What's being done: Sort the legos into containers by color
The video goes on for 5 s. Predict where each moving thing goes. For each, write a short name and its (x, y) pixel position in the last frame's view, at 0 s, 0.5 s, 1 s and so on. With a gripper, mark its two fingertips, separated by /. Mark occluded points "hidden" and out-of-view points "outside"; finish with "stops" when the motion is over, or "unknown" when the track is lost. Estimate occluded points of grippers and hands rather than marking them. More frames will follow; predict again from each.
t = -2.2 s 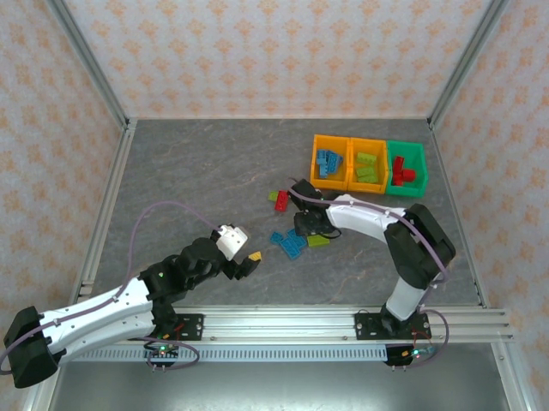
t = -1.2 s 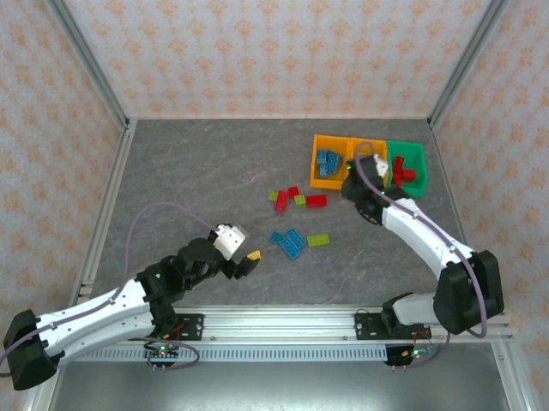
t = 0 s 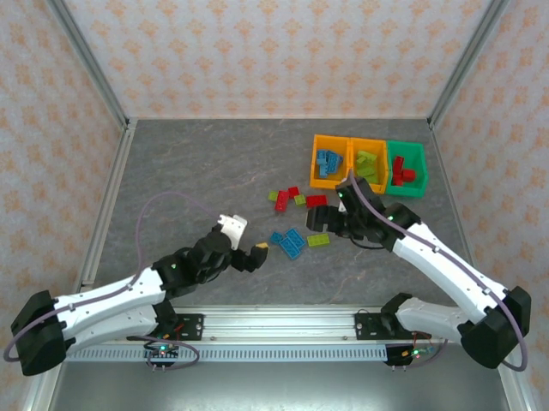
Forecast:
small blue lego brick: (276, 238) hidden hidden hidden hidden hidden (337, 176) (335, 176) hidden hidden hidden
robot's left gripper: (238, 230)/(264, 244) (256, 243)/(276, 231) (263, 242)/(279, 228) (267, 245)/(277, 234) (278, 235)/(285, 230) (325, 154)/(336, 154) (320, 151)/(338, 153) (255, 177)/(275, 181) (223, 219)/(249, 232) stops
robot's right gripper: (313, 220)/(340, 225) (311, 223)/(338, 229) (317, 228)/(345, 234) (318, 227)/(346, 234) (319, 229)/(345, 237) (341, 216)/(365, 230) (343, 218)/(367, 233) (323, 223)/(354, 229) (306, 198)/(333, 205) (308, 197)/(328, 203) (307, 195)/(325, 199)

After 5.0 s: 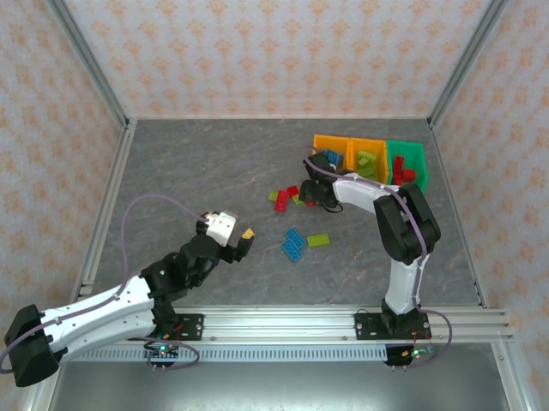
long red lego brick: (315, 201) (324, 214) (330, 222) hidden (401, 157) hidden (399, 158) (399, 158) (399, 158) hidden hidden
long lime green lego brick: (318, 240) (318, 240) (318, 240) (318, 240) (318, 240) (318, 240) (318, 240) (319, 241) hidden (371, 169) (371, 173)
long blue lego brick: (296, 238) (296, 238) (296, 238) (296, 238) (296, 238) (296, 238) (295, 238) (282, 229) (271, 230) stops
robot's left gripper: (221, 215)/(248, 229) (221, 215)/(248, 229) (224, 216)/(253, 233) (236, 220)/(262, 242) (232, 218)/(259, 239) (239, 224)/(264, 245) (240, 224)/(264, 246) (239, 224)/(264, 245) (240, 223)/(264, 246) (236, 222)/(262, 243) (225, 216)/(255, 228)
robot's right gripper: (307, 195)/(325, 199) (318, 212)/(338, 216) (326, 216)/(343, 219) (401, 165)/(412, 180) (400, 144)/(417, 168) (328, 202)/(356, 212) (310, 240)/(338, 242) (309, 240)/(332, 241) (337, 215)/(353, 221) (365, 153)/(382, 166) (355, 169)/(376, 183)

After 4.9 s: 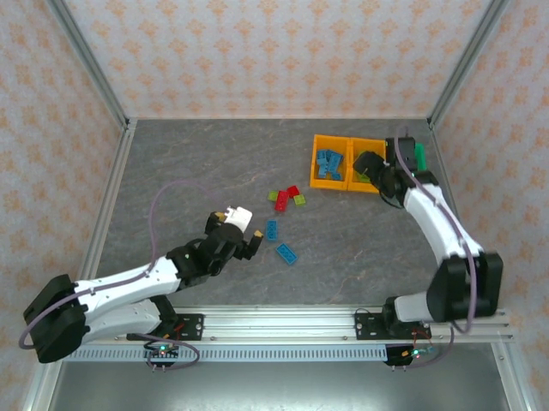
long blue lego brick: (271, 230) (271, 230) hidden hidden hidden (329, 173) stops
long blue lego brick: (287, 253) (287, 253) (287, 253) (287, 253) (287, 253) (287, 253) (287, 253) (287, 254) (290, 254) hidden (333, 165)
robot's left gripper: (226, 216)/(256, 231) (249, 220)/(272, 218) (265, 233)/(279, 232) (290, 206)/(297, 206) (325, 146)/(333, 147) (318, 146)/(333, 149) (261, 181)/(283, 191) (229, 220)/(252, 241) (234, 232)/(251, 260) (220, 232)/(238, 261) (207, 228)/(230, 254)
robot's right gripper: (360, 164)/(380, 180) (313, 218)/(338, 222) (316, 226)/(341, 229) (330, 214)/(357, 220) (346, 212)/(373, 221) (348, 217)/(375, 227) (318, 230)/(346, 239) (278, 253)/(307, 248) (284, 256)/(297, 252) (310, 214)/(319, 214) (333, 153)/(345, 157)

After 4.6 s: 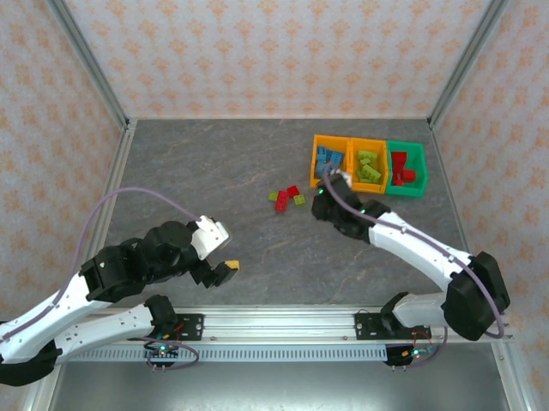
long red lego brick: (281, 201) (281, 201) (281, 201) hidden hidden hidden (318, 205) (341, 193) (369, 178) (397, 163) (401, 163)
robot's left gripper: (218, 233)/(237, 261) (205, 227)/(228, 252) (219, 218)/(247, 232) (268, 192)/(291, 199) (274, 203)/(289, 208) (278, 206)/(286, 209) (313, 208)/(319, 214) (322, 214)/(327, 221) (293, 197)/(316, 220) (261, 202)/(289, 222) (256, 191)/(286, 197)
robot's right gripper: (318, 204)/(327, 205) (332, 152)/(347, 156) (334, 159)/(355, 165) (337, 224)/(362, 229) (336, 226)/(361, 231) (337, 214)/(362, 223) (320, 193)/(332, 203) (321, 198)/(325, 201) (372, 167)/(376, 172) (414, 144)/(419, 150) (393, 156)/(407, 172)

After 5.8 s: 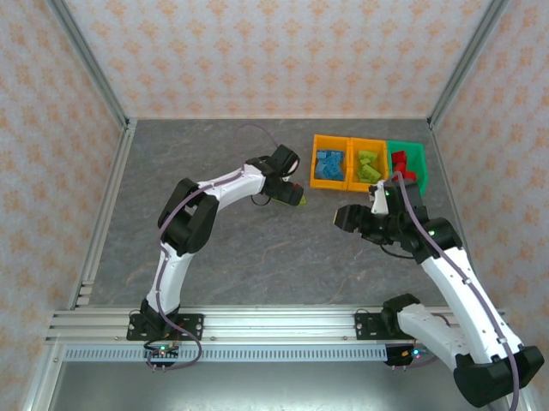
long lime green lego brick: (281, 198) hidden hidden (368, 158) stops
small lime green lego brick: (301, 200) (301, 200) (301, 200) (301, 200) (301, 200) (301, 200) (301, 200) (301, 200) (302, 202) hidden (361, 163)
robot's left gripper: (271, 189)/(294, 197) (271, 196)/(290, 204) (275, 196)/(289, 202) (348, 168)/(363, 178) (349, 157)/(367, 170) (335, 150)/(356, 163) (254, 173)/(279, 192) (219, 213)/(243, 239) (217, 218)/(241, 245) (213, 217)/(239, 244) (194, 207)/(226, 229)
robot's right gripper: (337, 219)/(355, 227) (336, 218)/(354, 227) (337, 217)/(356, 226) (371, 202)/(388, 216) (377, 210)/(394, 224) (372, 210)/(390, 224) (322, 207)/(343, 211) (297, 197)/(315, 198) (297, 200)/(305, 200) (342, 175)/(349, 178) (362, 148)/(379, 157)

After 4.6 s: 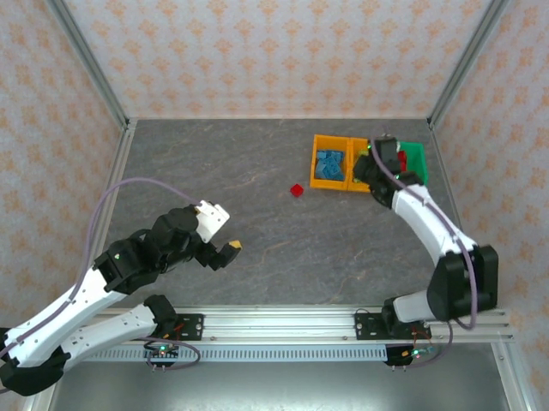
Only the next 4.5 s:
small red lego brick: (297, 190) (297, 190) (297, 190) (297, 190) hidden hidden hidden (405, 170) hidden (403, 169)
robot's left gripper: (210, 215)/(236, 241) (194, 206)/(225, 228) (195, 206)/(227, 226) (194, 205)/(226, 226) (194, 205)/(226, 226) (195, 206)/(226, 227) (196, 206)/(227, 227) (198, 208)/(231, 222) (170, 202)/(204, 205) (160, 199)/(190, 196)
robot's right gripper: (360, 166)/(367, 169) (358, 148)/(376, 157) (279, 181)/(298, 177) (283, 192)/(303, 185) (289, 197)/(299, 195) (311, 185)/(319, 185) (402, 157)/(407, 163) (402, 159)/(413, 173) (385, 199)/(409, 211) (377, 192)/(405, 202)

